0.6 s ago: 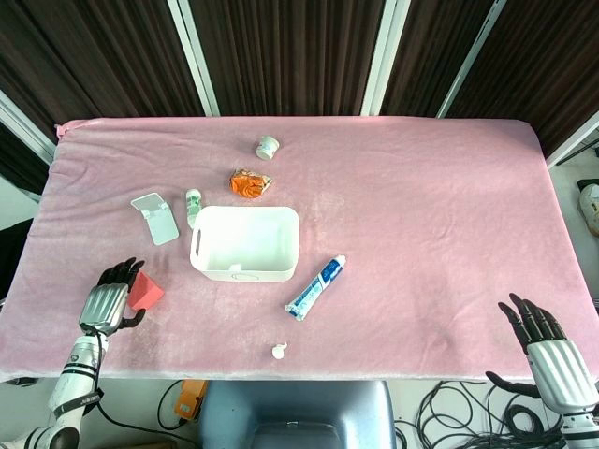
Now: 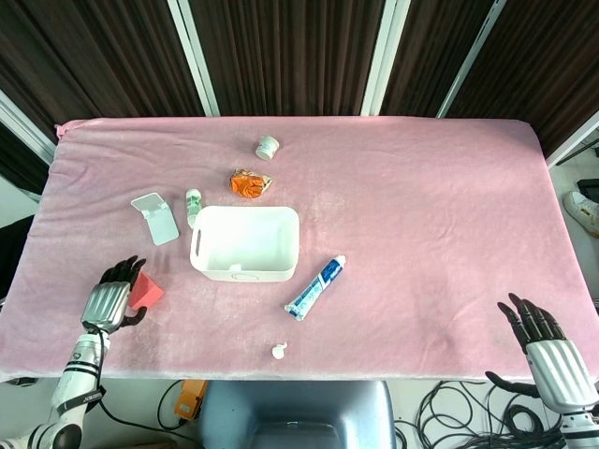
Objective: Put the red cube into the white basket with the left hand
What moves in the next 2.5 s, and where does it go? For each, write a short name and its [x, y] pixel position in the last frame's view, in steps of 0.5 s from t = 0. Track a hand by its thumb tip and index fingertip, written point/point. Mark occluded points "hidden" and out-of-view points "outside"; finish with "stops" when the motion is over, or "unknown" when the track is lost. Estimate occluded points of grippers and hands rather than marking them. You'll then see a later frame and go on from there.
red cube: [144, 293] [145, 291] [165, 258] [230, 231] [232, 254] [232, 254]
left robot hand: [144, 308]/[145, 260] [147, 302]/[148, 268] [168, 270]/[166, 232] [233, 247]/[231, 202] [244, 257]/[241, 202] [143, 303]/[146, 251]

